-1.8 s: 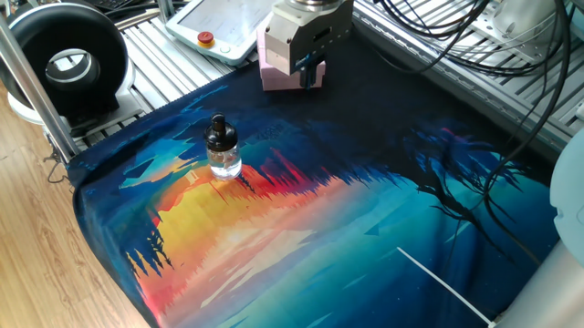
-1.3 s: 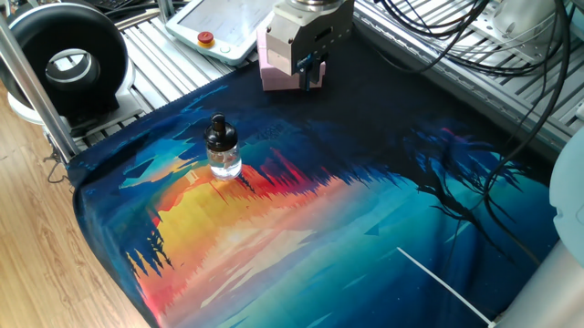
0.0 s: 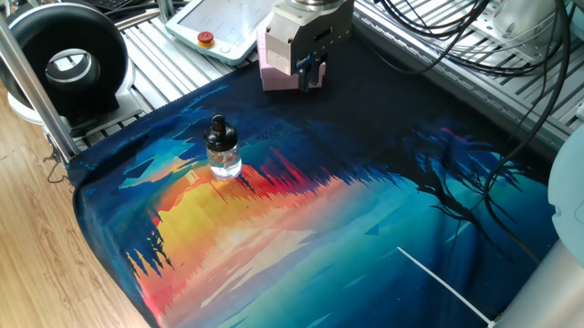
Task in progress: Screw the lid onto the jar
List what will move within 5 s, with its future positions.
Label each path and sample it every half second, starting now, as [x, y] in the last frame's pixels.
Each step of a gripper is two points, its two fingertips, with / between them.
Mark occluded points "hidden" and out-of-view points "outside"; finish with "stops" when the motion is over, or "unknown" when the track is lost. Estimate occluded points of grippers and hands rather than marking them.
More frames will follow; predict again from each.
gripper: [305, 91]/[314, 86] [306, 91]/[315, 85] [307, 91]/[315, 86] [302, 94]/[319, 84] [303, 94]/[319, 84] [309, 91]/[317, 86] [313, 89]/[316, 87] [313, 88]/[316, 86] [313, 87]/[316, 86] [307, 86]/[310, 85] [296, 84]/[298, 82]

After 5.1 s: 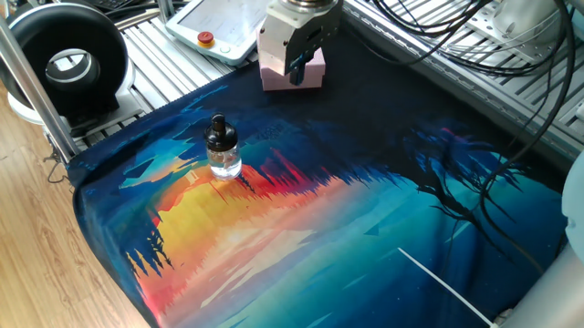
gripper: [296, 84]/[298, 82] [304, 87]/[307, 85] [313, 90]/[315, 88] [314, 90]/[316, 88] [295, 81]/[297, 79] [259, 66]/[261, 64] [247, 65]/[249, 63] [251, 68]/[253, 66] [250, 68]/[252, 66] [241, 72]/[244, 70] [230, 71]/[232, 69]

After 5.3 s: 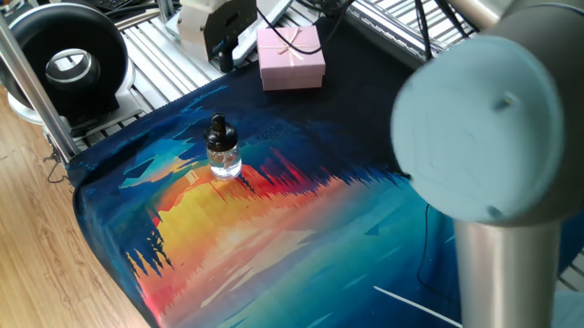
gripper: [227, 73]/[230, 71] [221, 90]/[224, 87] [208, 98]/[215, 91] [210, 109]/[222, 96] [209, 117]/[228, 96] [214, 119]/[227, 104] [211, 120]/[224, 105] [214, 113]/[227, 99] [218, 112]/[230, 97] [215, 109]/[228, 95] [208, 99]/[222, 85]

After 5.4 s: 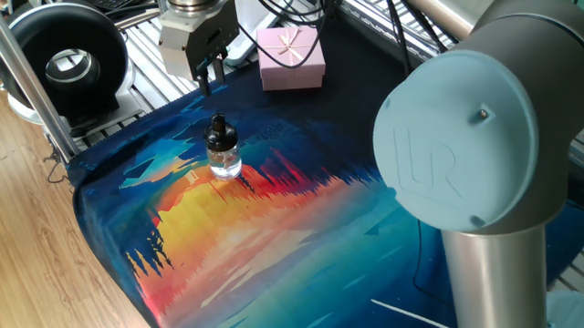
gripper: [209, 94]/[222, 81] [212, 92]/[226, 78] [200, 89]/[214, 76] [203, 101]/[218, 87] [204, 109]/[219, 96] [193, 108]/[209, 95] [204, 111]/[219, 98] [204, 111]/[220, 98] [209, 107]/[217, 101] stops

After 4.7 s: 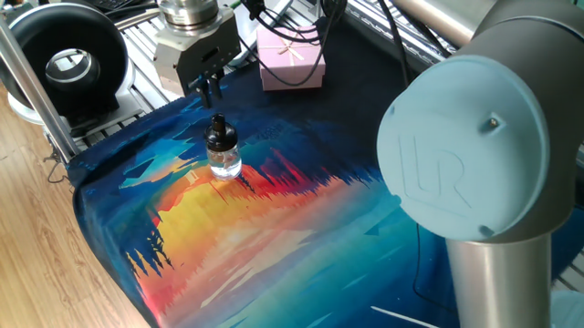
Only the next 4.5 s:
gripper: [211, 106]/[219, 99] [208, 113]/[224, 101] [210, 118]/[226, 106] [202, 121]/[219, 108] [212, 118]/[220, 111] [214, 121]/[222, 114] [210, 125]/[225, 112] [213, 127]/[228, 114] [212, 126]/[227, 113] [215, 123]/[223, 116]

